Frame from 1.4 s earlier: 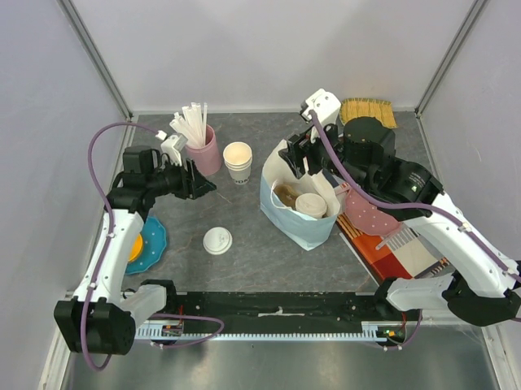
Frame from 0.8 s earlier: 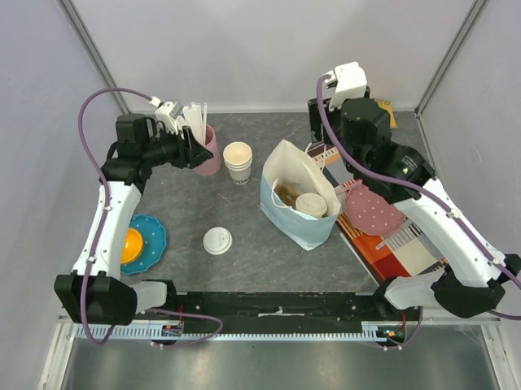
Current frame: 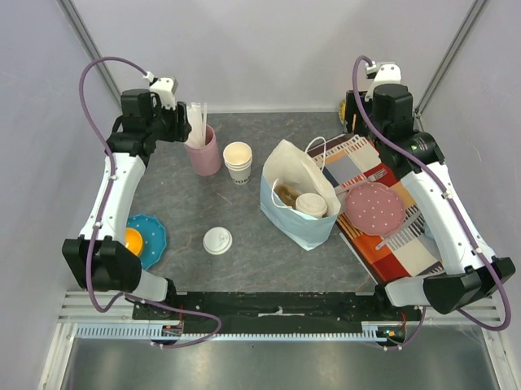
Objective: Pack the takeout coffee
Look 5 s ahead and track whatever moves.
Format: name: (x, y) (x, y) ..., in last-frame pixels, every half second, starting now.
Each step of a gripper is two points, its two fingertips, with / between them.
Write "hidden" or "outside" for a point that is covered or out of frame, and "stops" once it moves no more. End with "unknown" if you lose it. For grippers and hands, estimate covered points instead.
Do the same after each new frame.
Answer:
white paper-wrapped straw: (190, 140) (190, 140) (190, 139) (187, 132) (198, 127) (219, 142) (225, 153) (235, 146) (253, 130) (270, 127) (283, 152)
robot's left gripper: (174, 125)/(190, 127) (178, 140)/(187, 141) (184, 139)/(184, 139) (177, 128)/(177, 128) (180, 115)/(180, 115) (193, 140)/(193, 140) (194, 149)/(194, 149) (180, 113)/(199, 146) (180, 110)/(200, 141) (180, 115)/(200, 146) (184, 122)/(203, 150)
robot's right gripper: (348, 115)/(374, 114) (348, 117)/(374, 115) (348, 118)/(374, 116) (346, 120)/(371, 118) (324, 122)/(346, 109) (227, 151)/(234, 125) (205, 154)/(205, 153) (247, 123)/(247, 123) (269, 105)/(269, 105) (276, 104)/(276, 104) (278, 144)/(278, 144)

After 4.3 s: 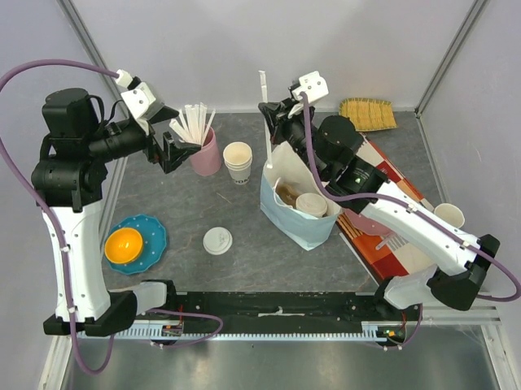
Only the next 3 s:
white paper-wrapped straw: (265, 119) (279, 144) (287, 165) (287, 181) stops
robot's left gripper: (181, 114)/(200, 144) (181, 117)/(201, 147) (188, 135)/(206, 159) (188, 140)/(206, 164) (171, 180)/(197, 190) (159, 198)/(185, 197) (160, 208)/(186, 204)
robot's right gripper: (263, 102)/(263, 102) (275, 132)/(275, 132) (275, 152)/(284, 146) (269, 152)/(290, 137) (343, 102)/(382, 100) (391, 169)/(420, 180) (393, 182)/(418, 198)

